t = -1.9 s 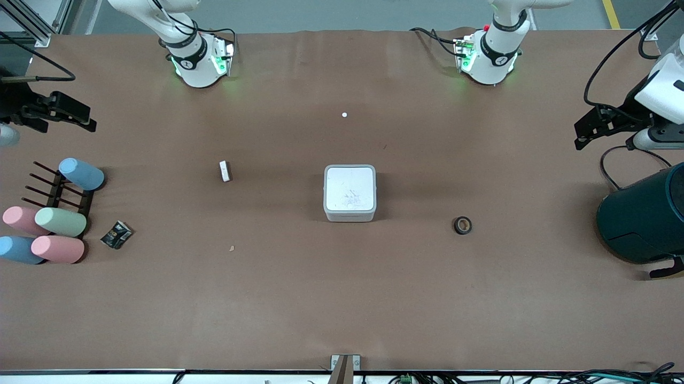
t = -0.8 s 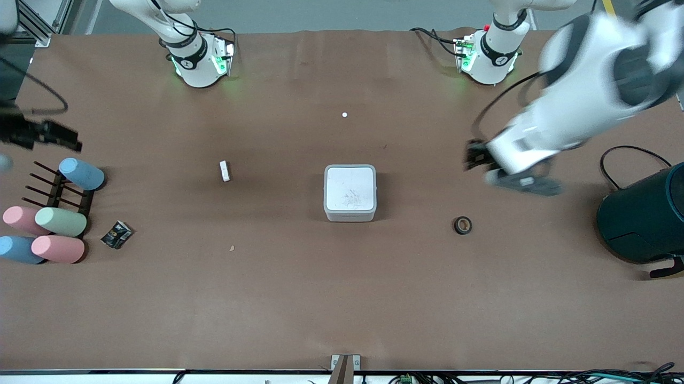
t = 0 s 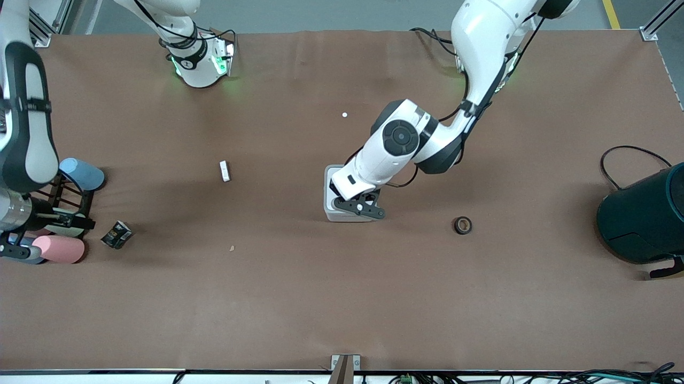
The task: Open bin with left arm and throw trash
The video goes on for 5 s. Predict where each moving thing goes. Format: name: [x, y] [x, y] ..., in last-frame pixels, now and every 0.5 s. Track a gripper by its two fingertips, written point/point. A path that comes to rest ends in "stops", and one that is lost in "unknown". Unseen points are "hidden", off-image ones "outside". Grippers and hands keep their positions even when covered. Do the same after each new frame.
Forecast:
small black packet: [116, 235] [116, 235] [116, 235] [118, 238] [129, 246] [190, 237] [280, 216] [325, 202] [340, 192] stops
robot's left gripper: [342, 199]/[343, 200] [344, 200]/[344, 200] [412, 210]/[414, 210] [438, 229]/[457, 233] [444, 230]/[473, 236] [453, 220]/[481, 226] [447, 219]/[473, 225] [454, 222]/[471, 226] [448, 224]/[462, 228] [406, 209]/[421, 212] [367, 192]/[382, 194]
robot's right gripper: [60, 219]/[91, 225] [81, 225]/[107, 233] [98, 227]/[123, 235] [112, 229]/[127, 233] [128, 239]/[137, 241] [182, 232]/[192, 235] [287, 219]/[297, 221] [327, 204]/[338, 205] [337, 191]/[347, 190] [328, 186]/[352, 186] [298, 187]/[329, 190]

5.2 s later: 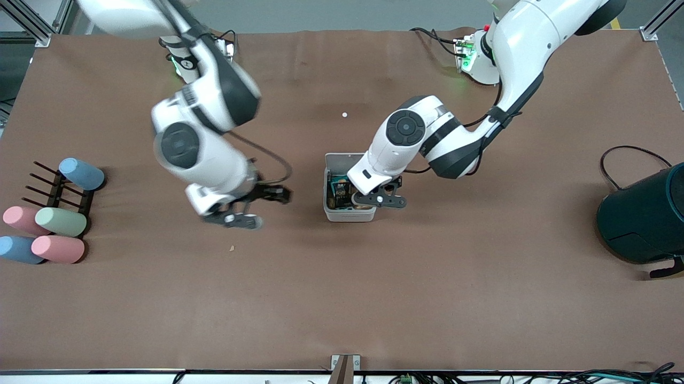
small white wrapper: hidden [224, 171] [224, 171] [224, 171] [225, 171] [235, 180] [280, 191] [332, 196] [349, 198] stops
robot's left gripper: [360, 189]/[374, 191] [357, 194]/[377, 197] [376, 209]/[408, 211] [457, 216]/[495, 214] [524, 188]/[566, 188] [579, 151]/[623, 150] [596, 145]/[643, 143] [603, 152]/[648, 149] stops
robot's right gripper: [255, 196]/[286, 200] [193, 202]/[222, 198] [205, 184]/[229, 177] [212, 176]/[234, 168] [224, 172]/[229, 170] [230, 184]/[234, 183] [274, 187]/[279, 187] [342, 195]/[347, 195] [351, 195]/[352, 195] [354, 196]/[358, 197] [348, 200]/[364, 202]

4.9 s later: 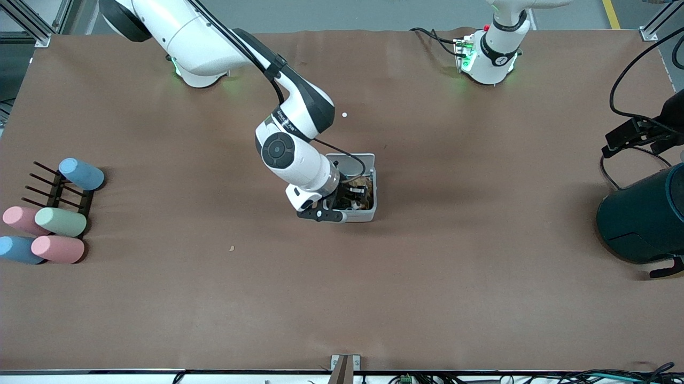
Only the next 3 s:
robot's right gripper: [348, 200]/[363, 201] [320, 198]/[339, 202] [206, 168]/[232, 173] [113, 118]/[150, 120] [99, 104]/[142, 106] [77, 108]/[120, 108] [46, 109]/[90, 106]

